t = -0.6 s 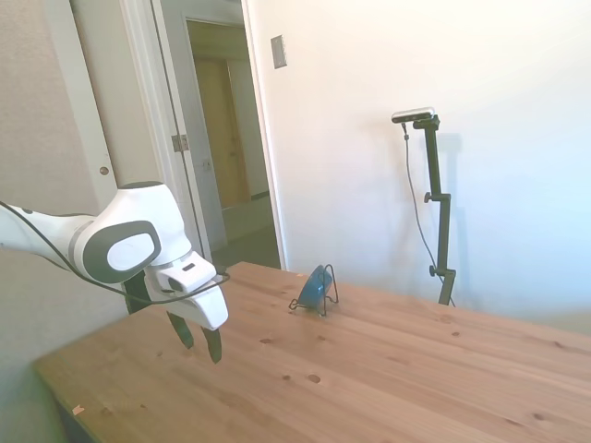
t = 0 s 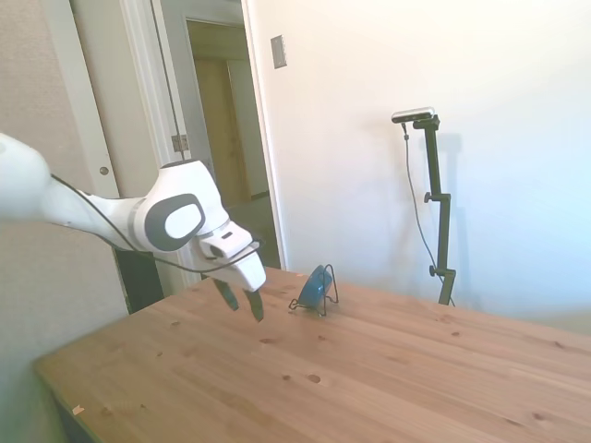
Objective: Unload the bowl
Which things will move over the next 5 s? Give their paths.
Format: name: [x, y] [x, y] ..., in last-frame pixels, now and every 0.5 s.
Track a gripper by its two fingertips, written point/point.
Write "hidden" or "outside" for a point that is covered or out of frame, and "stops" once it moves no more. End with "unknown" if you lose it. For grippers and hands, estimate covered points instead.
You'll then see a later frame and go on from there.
blue bowl: [315, 287] [315, 287] [315, 287] [315, 287] [315, 287] [315, 287] [315, 287] [314, 286] [314, 284] [310, 282] [297, 278]
gripper: [260, 319]/[237, 308] [298, 284]/[280, 278] [310, 278]/[295, 274] [315, 281]/[302, 278] [318, 281]/[307, 280] [316, 280]/[306, 280] [314, 282]/[310, 283] [313, 281]/[313, 281] [310, 279]/[310, 279] [307, 274]/[307, 274] [301, 268]/[301, 268]

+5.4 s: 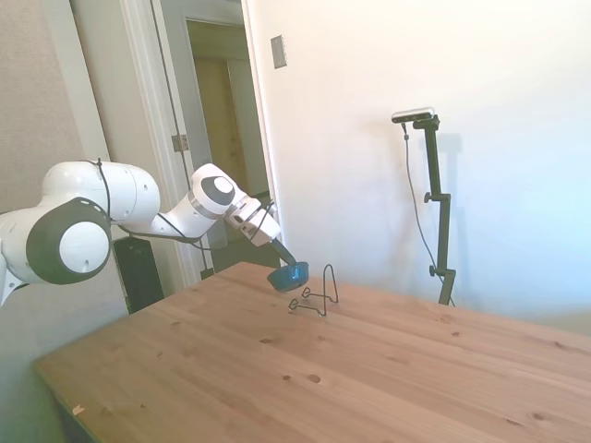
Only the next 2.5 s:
blue bowl: [288, 276] [266, 283] [253, 303] [254, 322] [256, 326] [257, 329]
gripper: [294, 263]/[294, 263] [270, 269]/[270, 269] [266, 290]/[266, 290] [269, 312]/[269, 312] [272, 323]/[271, 322] [260, 303]/[252, 299]

